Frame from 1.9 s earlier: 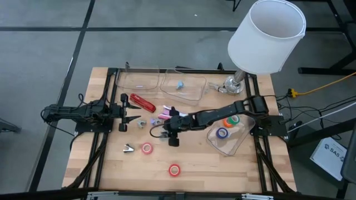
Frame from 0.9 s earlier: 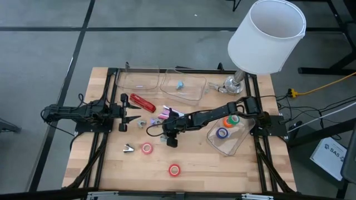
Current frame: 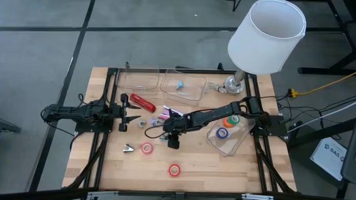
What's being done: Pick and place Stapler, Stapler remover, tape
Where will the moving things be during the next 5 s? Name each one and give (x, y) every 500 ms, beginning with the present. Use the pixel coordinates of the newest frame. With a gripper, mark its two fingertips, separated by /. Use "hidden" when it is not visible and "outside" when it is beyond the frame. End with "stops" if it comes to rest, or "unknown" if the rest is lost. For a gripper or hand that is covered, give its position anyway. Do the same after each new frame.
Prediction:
teal staple remover: (164, 138) (164, 138) (164, 137) (165, 130) (170, 115) (177, 96) (185, 85) (189, 85) (190, 87) hidden hidden
robot's right gripper: (166, 137)/(167, 131) (165, 135)/(166, 130) (165, 134)/(165, 133) (166, 129)/(166, 129) (169, 110)/(169, 110) (176, 91)/(176, 91) (187, 80)/(187, 80) (191, 82)/(192, 81) (188, 84)/(190, 80) (180, 89)/(182, 83) (176, 104)/(175, 97)

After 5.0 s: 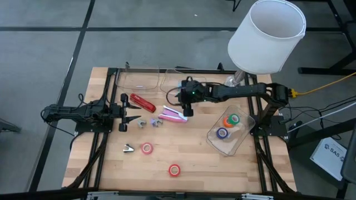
robot's left gripper: (141, 109)/(141, 116) (141, 109)/(141, 116) (141, 108)/(141, 116) (140, 112)/(138, 118) (141, 123)/(139, 129) (142, 127)/(140, 133) (141, 123)/(139, 129) (140, 127)/(140, 129) (141, 131)/(141, 131) (142, 130)/(142, 133) (144, 129)/(143, 134)
robot's right gripper: (176, 104)/(175, 97) (174, 106)/(173, 99) (166, 111)/(166, 103) (165, 123)/(164, 116) (165, 126)/(164, 119) stops

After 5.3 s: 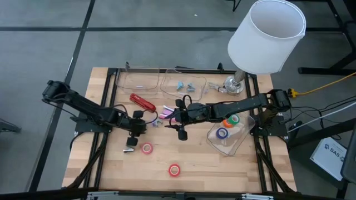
grey staple remover: hidden hidden (152, 117) (161, 102) (163, 98) (164, 97) (165, 97) (164, 97) (176, 87) (183, 87) (181, 90)
robot's left gripper: (146, 130)/(145, 133) (145, 131)/(145, 132) (158, 117)/(158, 117) (163, 99)/(163, 99) (164, 99)/(164, 99) (167, 98)/(167, 99) (167, 98)/(167, 98) (166, 95)/(167, 99) (162, 90)/(165, 99) (158, 103)/(160, 110) (152, 114)/(152, 120)
robot's right gripper: (165, 126)/(165, 119) (165, 126)/(165, 119) (166, 129)/(165, 121) (166, 114)/(165, 107) (165, 106)/(166, 100) (165, 105)/(165, 99) (165, 101)/(165, 101) (166, 102)/(166, 102) (175, 91)/(175, 91) (189, 86)/(189, 86) (189, 87)/(191, 86)

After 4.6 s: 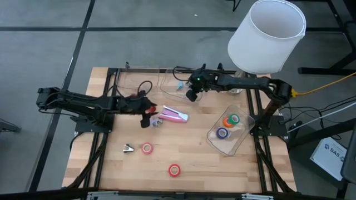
grey staple remover: (185, 88) (181, 91) (177, 94) (177, 94) (177, 94) (177, 94) (177, 94) (177, 94) (177, 94) hidden hidden
purple staple remover: (154, 122) (154, 122) (154, 122) (154, 122) (154, 121) (154, 118) (155, 114) (158, 105) (160, 94) (161, 91) (161, 91)
robot's left gripper: (157, 106)/(158, 113) (151, 115)/(150, 121) (149, 118)/(148, 125) (151, 119)/(150, 125) (152, 120)/(151, 123) (153, 121)/(153, 121) (153, 114)/(153, 114) (156, 102)/(156, 103) (159, 93)/(159, 93) (158, 87)/(158, 87) (159, 91)/(159, 91)
robot's right gripper: (190, 87)/(190, 87) (189, 88)/(191, 85) (185, 91)/(188, 86) (184, 91)/(188, 85) (184, 90)/(187, 85) (184, 90)/(187, 85) (182, 91)/(184, 86) (175, 102)/(175, 95) (169, 102)/(168, 95) (166, 100)/(164, 92) (165, 99)/(164, 91)

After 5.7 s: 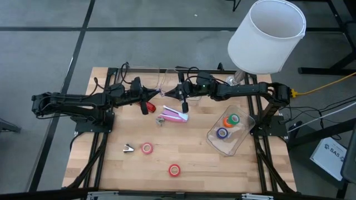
purple staple remover: (162, 93) (163, 95) (170, 89) (181, 83) (185, 85) (186, 88) (186, 91) hidden hidden hidden hidden
robot's left gripper: (159, 91)/(159, 91) (159, 89)/(160, 92) (159, 92)/(161, 98) (159, 93)/(161, 99) (159, 93)/(160, 99) (159, 95)/(160, 101) (163, 104)/(164, 109) (160, 115)/(160, 120) (158, 121)/(157, 126) (160, 123)/(158, 127) (159, 121)/(159, 121)
robot's right gripper: (165, 96)/(164, 95) (165, 96)/(165, 96) (172, 90)/(172, 90) (184, 83)/(184, 83) (188, 85)/(188, 85) (188, 86)/(188, 86) (185, 88)/(187, 85) (179, 99)/(181, 94) (175, 105)/(176, 100) stops

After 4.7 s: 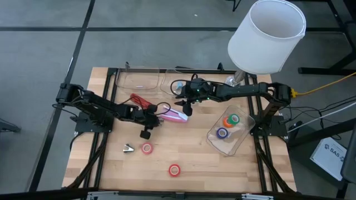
grey-green staple remover: (160, 122) (160, 118) (164, 109) (166, 105) (167, 104) (171, 98) (174, 92) (179, 87) (184, 89) (186, 92) (185, 93)
robot's left gripper: (159, 124)/(159, 125) (160, 119)/(160, 119) (164, 109)/(164, 109) (165, 107)/(165, 107) (165, 107)/(165, 107) (165, 107)/(165, 107) (164, 101)/(165, 105) (163, 103)/(164, 108) (162, 106)/(163, 111) (162, 110)/(163, 115) (162, 120)/(161, 125)
robot's right gripper: (175, 103)/(176, 98) (175, 103)/(176, 98) (174, 103)/(175, 97) (169, 105)/(169, 99) (168, 102)/(168, 100) (168, 102)/(168, 102) (172, 94)/(172, 94) (182, 85)/(182, 85) (192, 86)/(192, 86) (192, 87)/(193, 85) (184, 92)/(186, 88)

